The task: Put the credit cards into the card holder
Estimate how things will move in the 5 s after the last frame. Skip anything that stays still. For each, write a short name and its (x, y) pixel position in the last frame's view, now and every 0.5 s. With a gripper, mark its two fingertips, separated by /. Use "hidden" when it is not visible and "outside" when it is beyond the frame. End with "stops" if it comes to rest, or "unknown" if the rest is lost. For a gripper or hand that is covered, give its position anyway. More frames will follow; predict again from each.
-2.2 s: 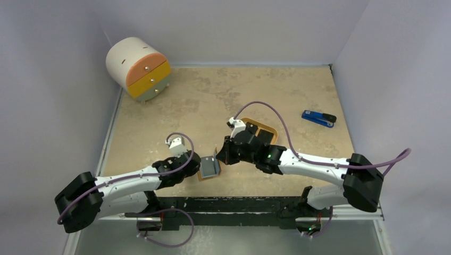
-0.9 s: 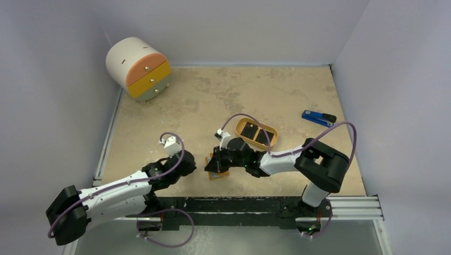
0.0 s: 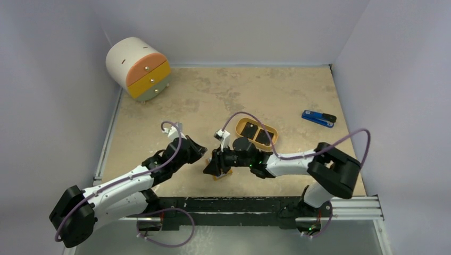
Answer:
orange card holder: (218, 166) (218, 166) (219, 166) (220, 165) (219, 165) (218, 164) (213, 165) (210, 166) (210, 165) (208, 165) (205, 166)
robot's left gripper: (205, 149)/(206, 149) (200, 150)/(200, 149) (197, 163)/(198, 163) (205, 161)/(205, 161) (208, 160)/(209, 159) (209, 158)/(209, 158) (199, 159)/(199, 158) (205, 157)/(205, 156) (205, 161)/(206, 161) (203, 161)/(203, 161) (200, 163)/(200, 162)
robot's right gripper: (204, 171)/(208, 167) (219, 159)/(224, 156) (223, 169)/(232, 167) (222, 163)/(231, 162) (218, 163)/(227, 161) (218, 161)/(223, 160) (212, 159)/(216, 159) (208, 160)/(217, 159) (209, 161)/(219, 160) (212, 166)/(221, 167) (206, 166)/(213, 168)

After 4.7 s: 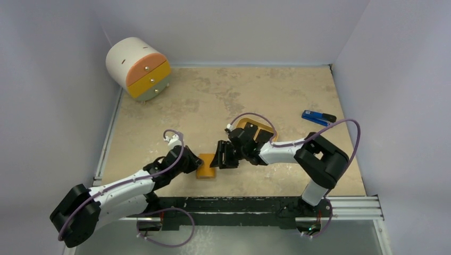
orange card holder: (206, 166) (205, 166) (204, 166) (205, 166) (229, 114) (251, 92) (257, 85) (253, 84) (250, 84) (214, 83) (202, 123)
robot's left gripper: (201, 162)/(202, 162) (198, 163)/(199, 163) (197, 163)/(197, 163) (195, 163)/(195, 163) (181, 115)/(189, 108) (190, 93)/(199, 85) (230, 95)/(240, 88) (239, 89)/(248, 84) (245, 88)/(247, 87) (208, 85)/(211, 84) (194, 125)/(197, 127)
robot's right gripper: (211, 166)/(219, 167) (204, 166)/(211, 168) (203, 166)/(207, 167) (204, 166)/(204, 166) (228, 117)/(230, 116) (256, 93)/(257, 91) (255, 86)/(256, 84) (251, 84)/(252, 82) (249, 87)/(251, 84) (230, 113)/(243, 89) (242, 125)/(253, 104)

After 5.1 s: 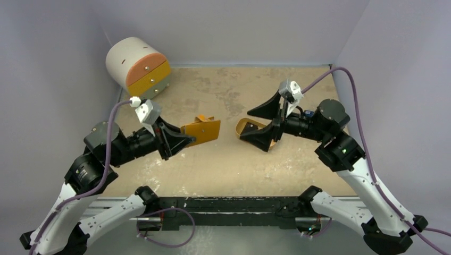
orange card holder: (201, 132) (224, 146) (230, 143) (230, 135) (229, 109) (229, 93) (229, 92) (219, 96) (212, 109) (212, 116) (213, 116)
robot's left gripper: (194, 133)/(196, 136) (216, 146)/(216, 150) (223, 144)/(223, 148) (224, 133)/(224, 146) (211, 105)/(213, 119) (222, 95)/(225, 101) (229, 93)/(231, 97) (227, 99)/(227, 100) (211, 112)/(214, 112) (212, 117)/(215, 117) (213, 117)/(215, 118)
robot's right gripper: (240, 134)/(246, 113) (240, 148)/(236, 128) (238, 148)/(235, 137) (236, 141)/(236, 140) (238, 109)/(238, 108) (237, 95)/(237, 95) (236, 96)/(235, 95) (243, 105)/(245, 102) (251, 96)/(258, 94) (231, 109)/(236, 107) (228, 110)/(232, 109)

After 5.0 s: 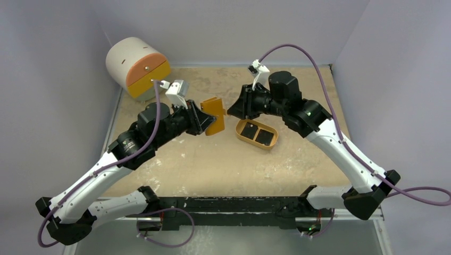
robot's right gripper: (228, 110)/(232, 109) (228, 110)/(231, 109) (228, 111)/(231, 110) (228, 112)/(230, 111) (228, 111)/(229, 111) (228, 111)/(228, 111) (227, 113)/(227, 113) (225, 114)/(225, 114) stops

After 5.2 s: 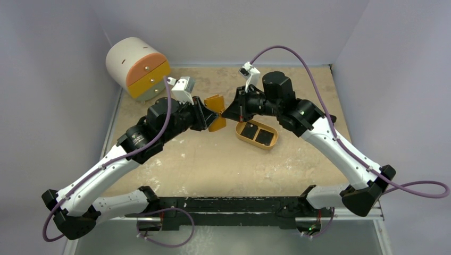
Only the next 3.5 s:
orange card holder: (216, 113) (216, 114) (216, 113) (217, 113) (216, 124) (209, 157) (212, 158) (214, 158)
robot's left gripper: (216, 115)/(219, 115) (217, 115)/(219, 116) (217, 116)/(220, 116) (219, 115)/(222, 115) (217, 123)/(220, 123) (208, 157)/(211, 157) (203, 159)/(214, 158) (180, 136)/(197, 131)
robot's right gripper: (222, 114)/(222, 114) (222, 114)/(222, 114) (222, 114)/(222, 114) (221, 113)/(221, 113) (217, 123)/(229, 117) (243, 135)/(258, 131) (244, 133)/(260, 130) (252, 123)/(272, 124)

